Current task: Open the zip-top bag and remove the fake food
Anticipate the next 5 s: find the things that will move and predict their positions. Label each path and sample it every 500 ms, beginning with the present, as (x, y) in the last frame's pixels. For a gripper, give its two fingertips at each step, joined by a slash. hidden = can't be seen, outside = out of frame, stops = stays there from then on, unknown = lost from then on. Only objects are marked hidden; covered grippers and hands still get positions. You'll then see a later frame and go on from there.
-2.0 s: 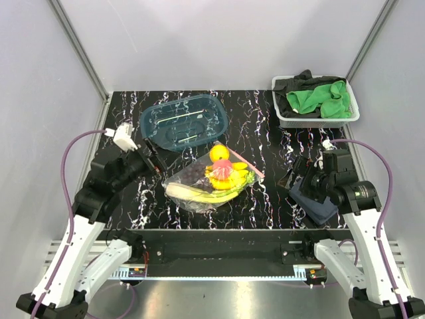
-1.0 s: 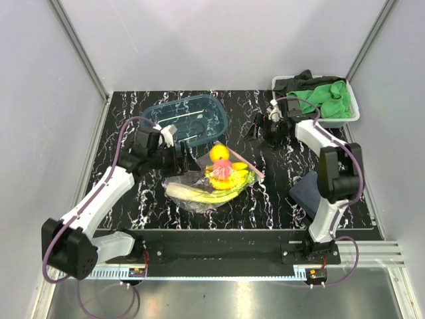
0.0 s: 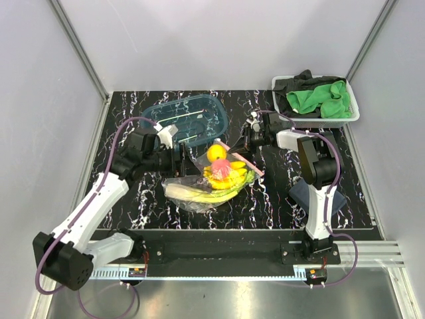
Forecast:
clear zip-top bag: (212, 179) (212, 174) (217, 170) (220, 171) (220, 173) (221, 173) (222, 176) (222, 176) (222, 175) (215, 172) (213, 171)
fake orange: (216, 154) (210, 146) (208, 150) (208, 155) (207, 159) (207, 167) (208, 171) (207, 173) (206, 171) (200, 166) (199, 165)
pink fake peach: (220, 169) (214, 167) (216, 172) (218, 175) (218, 179) (221, 181) (222, 184) (223, 185) (221, 184) (213, 182) (211, 181)
fake celery stalk: (209, 192) (209, 189) (216, 186) (221, 185) (224, 185) (225, 183) (227, 186) (227, 186) (226, 185) (221, 187) (219, 186)
robot's left gripper: (186, 174)/(200, 173) (186, 166)/(200, 163) (190, 146)/(204, 145) (197, 138)/(207, 141) (206, 143)/(207, 143) (209, 146)/(209, 146) (211, 150)/(211, 150) (210, 152)/(210, 152) (209, 147)/(209, 147) (202, 141)/(202, 141) (203, 140)/(203, 140)
robot's right gripper: (229, 152)/(229, 152) (224, 142)/(224, 142) (223, 143)/(223, 143) (224, 147)/(224, 147) (224, 151)/(224, 151) (216, 141)/(219, 142) (206, 142)/(209, 143) (208, 146)/(208, 146) (216, 151)/(216, 151) (237, 179)/(237, 179) (248, 196)/(251, 196)

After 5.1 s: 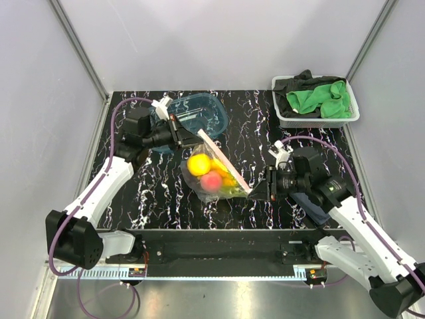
clear zip-top bag: (212, 171) (212, 169) (214, 169) (214, 168) (213, 167) (214, 170) (215, 168) (213, 171) (207, 178) (208, 185) (210, 187)
fake orange: (199, 165) (198, 165) (199, 166) (200, 165) (196, 164) (196, 175) (196, 173) (196, 172) (196, 169) (204, 171) (207, 171)
pink fake peach: (211, 181) (214, 179) (214, 180) (214, 180) (211, 178) (214, 182) (212, 181) (211, 183) (207, 186) (207, 194) (210, 194)
fake banana bunch: (219, 173) (220, 169) (222, 169) (221, 169) (219, 167) (221, 170) (218, 167) (217, 171) (213, 180) (215, 189) (218, 190)
purple fake grapes: (193, 179) (191, 177) (191, 177) (191, 177) (190, 175) (190, 178) hidden hidden (185, 184) stops
fake celery stalk: (219, 186) (219, 181) (220, 182) (220, 182) (219, 180) (221, 181) (222, 180) (219, 184) (211, 196) (210, 206) (212, 207)
robot's left gripper: (202, 139)/(202, 139) (202, 141)/(202, 141) (204, 143)/(204, 143) (206, 139)/(206, 139) (200, 132)/(215, 131) (191, 166)/(212, 165) (192, 179)/(211, 172) (209, 170)/(209, 170) (204, 148)/(204, 148) (223, 165)/(223, 165) (229, 170)/(229, 170)
robot's right gripper: (248, 197)/(252, 197) (231, 163)/(246, 162) (234, 154)/(246, 154) (228, 164)/(235, 164) (229, 157)/(229, 157) (227, 158)/(227, 158) (226, 153)/(226, 153) (225, 152)/(225, 152) (228, 161)/(228, 161) (239, 185)/(247, 188) (247, 181)/(255, 183)

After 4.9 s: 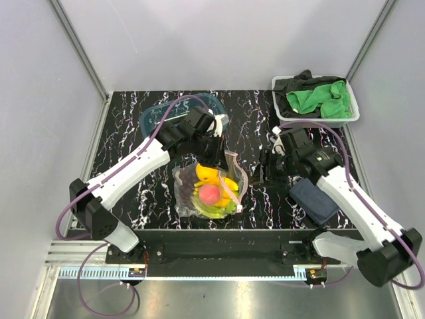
clear zip-top bag: (210, 187) (212, 187) (220, 189) (219, 186) (219, 186) (220, 187) (220, 182) stops
fake orange: (207, 171) (208, 171) (213, 173) (211, 173) (211, 173) (213, 172) (215, 169) (216, 168) (219, 168) (223, 167) (225, 169)
pink fake peach: (209, 194) (210, 194) (215, 196) (214, 197) (214, 197) (215, 196) (217, 191) (220, 191) (222, 191) (223, 190) (219, 190)
fake banana bunch: (217, 190) (218, 190) (224, 189) (223, 188) (223, 188) (225, 188) (226, 184) (228, 183) (231, 186) (231, 189) (229, 189)
purple fake grapes: (187, 183) (189, 182) (198, 185) (199, 187) (199, 188) (199, 186) (200, 179) (201, 179) (203, 179) (205, 177) (203, 175)
fake celery stalk: (212, 207) (213, 207) (220, 208) (221, 207) (221, 207) (221, 208) (222, 204) (224, 203) (226, 203) (226, 203) (223, 201)
robot's left gripper: (228, 170)/(228, 170) (229, 169)/(229, 169) (228, 170)/(228, 170) (216, 174)/(224, 175) (219, 179)/(219, 179) (226, 174)/(226, 174) (235, 168)/(235, 168) (236, 168)/(236, 168) (238, 165)/(238, 165) (244, 162)/(244, 162) (248, 168)/(248, 168)
robot's right gripper: (249, 182)/(259, 185) (232, 178)/(246, 180) (237, 178)/(252, 177) (236, 172)/(236, 172) (238, 172)/(238, 172) (245, 179)/(257, 180) (243, 176)/(244, 176) (246, 171)/(253, 171) (236, 170)/(238, 171) (229, 183)/(233, 184) (223, 189)/(233, 194)

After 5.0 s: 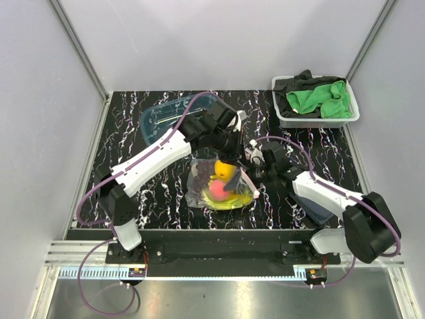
clear zip-top bag: (222, 182) (222, 182) (226, 183) (223, 184) (221, 185) (228, 181) (231, 182) (230, 183) (230, 182) (229, 183) (211, 183)
fake orange: (225, 169) (227, 171) (230, 173) (228, 171) (229, 170) (237, 165) (242, 163) (241, 163) (240, 162) (246, 156) (241, 129)
pink fake peach: (219, 190) (219, 189) (231, 190) (234, 189) (234, 189) (237, 188) (238, 191) (236, 193) (230, 190) (228, 194) (207, 194)
fake banana bunch: (228, 189) (230, 189) (232, 187) (231, 186) (230, 185) (234, 184) (235, 185) (234, 185) (234, 184) (234, 184) (216, 185)
purple fake grapes: (203, 175) (204, 175) (206, 179) (204, 182) (204, 183) (209, 183) (211, 185) (209, 186) (209, 186) (208, 188) (201, 176)
fake celery stalk: (223, 201) (223, 201) (226, 198) (223, 196) (222, 196) (231, 194) (236, 196) (235, 198) (235, 199) (234, 203) (215, 204)
robot's left gripper: (248, 166)/(248, 166) (250, 173)/(250, 173) (254, 173)/(254, 173) (253, 171)/(253, 171) (250, 175)/(250, 175) (236, 168)/(236, 168) (234, 166)/(234, 166) (234, 164)/(234, 164) (236, 166)/(236, 166) (233, 173)/(233, 173) (204, 171)/(204, 171)
robot's right gripper: (224, 189)/(233, 193) (225, 186)/(235, 193) (228, 175)/(239, 182) (224, 172)/(235, 179) (224, 171)/(233, 177) (227, 173)/(237, 177) (227, 174)/(240, 177) (225, 177)/(238, 178) (228, 169)/(243, 172) (238, 163)/(254, 164) (241, 141)/(257, 141)

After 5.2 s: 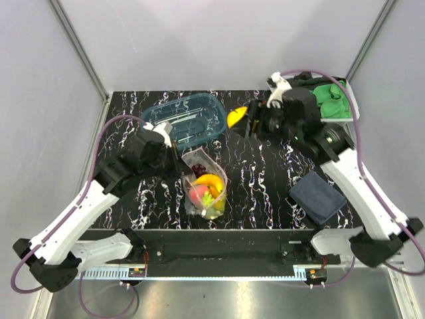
clear zip-top bag: (204, 183) (196, 183) (196, 187) (203, 187) (218, 185) (222, 179) (223, 179) (229, 181) (227, 183) (224, 185) (223, 189)
fake orange: (238, 118) (212, 114) (206, 123) (210, 126) (214, 124) hidden hidden hidden hidden hidden hidden
pink fake peach: (199, 194) (189, 191) (189, 193) (195, 193) (211, 191) (219, 185) (223, 184) (226, 187) (223, 192) (219, 195) (224, 197)
fake banana bunch: (209, 186) (200, 186) (202, 189) (208, 189) (221, 188) (226, 182) (228, 181) (233, 183) (230, 185) (228, 187) (228, 189)
purple fake grapes: (199, 171) (193, 170) (194, 174) (195, 178) (199, 178) (199, 175) (202, 176) (208, 178) (204, 179) (202, 178) (203, 185)
fake celery stalk: (207, 203) (195, 203) (195, 207) (202, 207) (215, 204) (219, 199) (223, 197) (231, 198) (226, 200) (222, 202) (222, 204)
robot's left gripper: (192, 171)/(192, 171) (182, 167)/(182, 167) (189, 173)/(189, 173) (202, 171)/(202, 171) (224, 166)/(224, 166) (237, 159)/(237, 159) (240, 160)/(240, 160) (250, 161)/(250, 161) (251, 167)/(251, 167) (250, 173)/(250, 173) (253, 168)/(253, 168)
robot's right gripper: (232, 128)/(249, 128) (206, 118)/(222, 119) (197, 126)/(212, 127) (206, 136)/(226, 136) (241, 167)/(253, 169) (240, 166)/(245, 167) (233, 173)/(239, 174) (225, 182)/(237, 186) (222, 187)/(235, 193) (224, 186)/(227, 188) (222, 188)/(232, 194)

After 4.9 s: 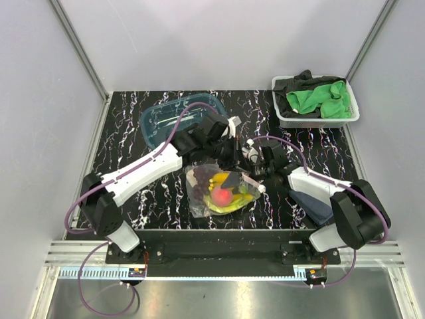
clear zip-top bag: (222, 187) (225, 201) (223, 203) (221, 199) (220, 201) (220, 200) (216, 197) (197, 194) (195, 202) stops
pink fake peach: (222, 196) (236, 205) (236, 203) (231, 197) (230, 194) (230, 177) (232, 159) (225, 127) (202, 121) (172, 133) (160, 130)
fake banana bunch: (228, 187) (231, 202) (228, 203) (227, 200) (229, 199) (230, 193) (226, 190) (206, 187) (207, 199) stops
purple fake grapes: (203, 181) (207, 205) (206, 206) (204, 203) (205, 205) (204, 204) (199, 203) (181, 205) (177, 209) stops
fake celery stalk: (222, 202) (225, 215) (223, 216) (222, 214) (220, 213) (219, 213) (215, 211) (197, 210) (194, 218) stops
robot's left gripper: (251, 170)/(251, 170) (254, 170)/(254, 170) (238, 172)/(238, 172) (237, 160)/(237, 160) (227, 173)/(227, 173) (224, 178)/(224, 178) (220, 181)/(220, 181) (198, 181)/(198, 181) (195, 187)/(195, 187) (197, 187)/(197, 187) (203, 183)/(203, 183)
robot's right gripper: (222, 187)/(231, 193) (222, 194)/(233, 200) (224, 198)/(236, 201) (221, 192)/(233, 196) (223, 192)/(233, 196) (219, 168)/(229, 172) (227, 158)/(240, 162) (216, 119)/(230, 121) (198, 112)/(211, 113) (195, 118)/(212, 121) (221, 149)/(238, 151)

